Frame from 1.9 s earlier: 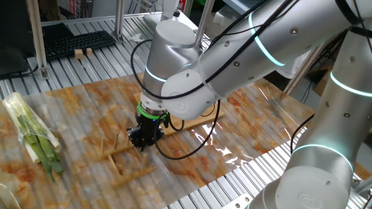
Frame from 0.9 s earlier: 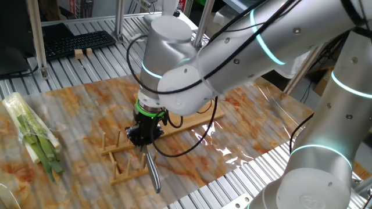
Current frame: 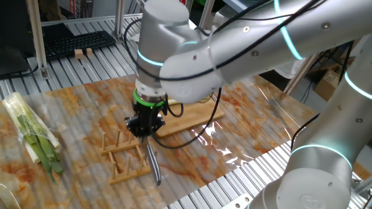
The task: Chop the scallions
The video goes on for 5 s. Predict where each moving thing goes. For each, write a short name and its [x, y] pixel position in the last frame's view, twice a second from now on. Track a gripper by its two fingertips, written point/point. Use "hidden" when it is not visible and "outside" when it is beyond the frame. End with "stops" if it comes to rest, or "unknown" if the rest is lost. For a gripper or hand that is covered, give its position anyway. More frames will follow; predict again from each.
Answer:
steel kitchen knife: [146, 146] [151, 134] [153, 119] [158, 107] [162, 102] [166, 98] [166, 98] [167, 99] [168, 100] [169, 102] [168, 104]
gripper: [141, 142]/[142, 142] [145, 133]/[146, 133] [148, 119]/[148, 119] [151, 106]/[151, 106] [153, 98]/[154, 98] [157, 96]/[158, 95] [159, 96]/[160, 95] [159, 97]/[160, 97] [161, 98]/[161, 98] [161, 100]/[161, 100] [162, 103]/[162, 103]

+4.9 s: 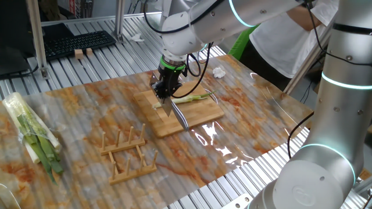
steel kitchen knife: [169, 103] [168, 106] [167, 107] [167, 107] [167, 107] [167, 107] [167, 107] [165, 107] [163, 107] stops
gripper: [162, 102]/[162, 102] [161, 105]/[161, 105] [161, 105]/[161, 105] [161, 105]/[161, 105] [161, 106]/[161, 106] [161, 106]/[161, 106] [161, 106]/[161, 106] [160, 106]/[160, 106] [158, 107]/[158, 107] stops

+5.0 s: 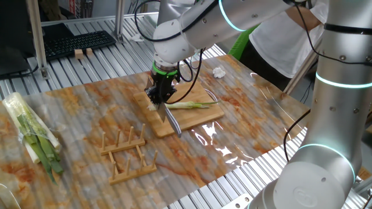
steel kitchen knife: [163, 109] [161, 110] [161, 111] [161, 111] [160, 112] [161, 118] [159, 115] [156, 109] [157, 110] stops

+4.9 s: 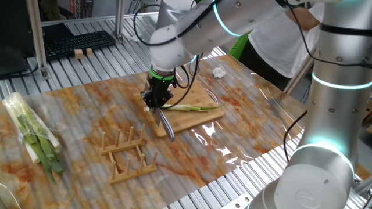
steel kitchen knife: [158, 113] [158, 111] [158, 110] [159, 107] [160, 104] [162, 102] [165, 101] [167, 102] stops
gripper: [153, 112]/[153, 112] [152, 112]/[152, 112] [151, 110]/[151, 110] [152, 109]/[153, 109] [155, 105]/[155, 105] [157, 101]/[157, 101] [159, 101]/[159, 100] [162, 101]/[162, 101] stops

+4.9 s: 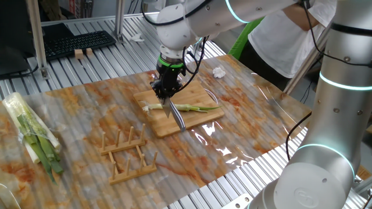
steel kitchen knife: [168, 105] [168, 103] [168, 101] [168, 100] [168, 98] [169, 97] [169, 95] [169, 94] [169, 92] [169, 91] [169, 89]
white scallion root end: [151, 107] [151, 106] [152, 105] [153, 104] [153, 103] [154, 102] [154, 101] [155, 100] [156, 99] stops
gripper: [162, 103]/[163, 103] [162, 105]/[162, 105] [160, 110]/[160, 110] [159, 110]/[160, 110] [159, 109]/[159, 109] [158, 110]/[159, 109] [158, 112]/[158, 112] [157, 109]/[157, 109] [157, 109]/[157, 109] [156, 106]/[156, 106] [156, 101]/[156, 101]

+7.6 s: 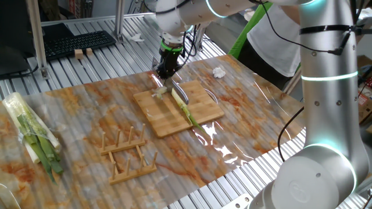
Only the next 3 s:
steel kitchen knife: [170, 81] [166, 100] [162, 104] stops
white scallion root end: [160, 92] [151, 101] [148, 102] stops
gripper: [163, 84]/[163, 84] [160, 101]/[160, 101] [157, 104]/[157, 104] stops

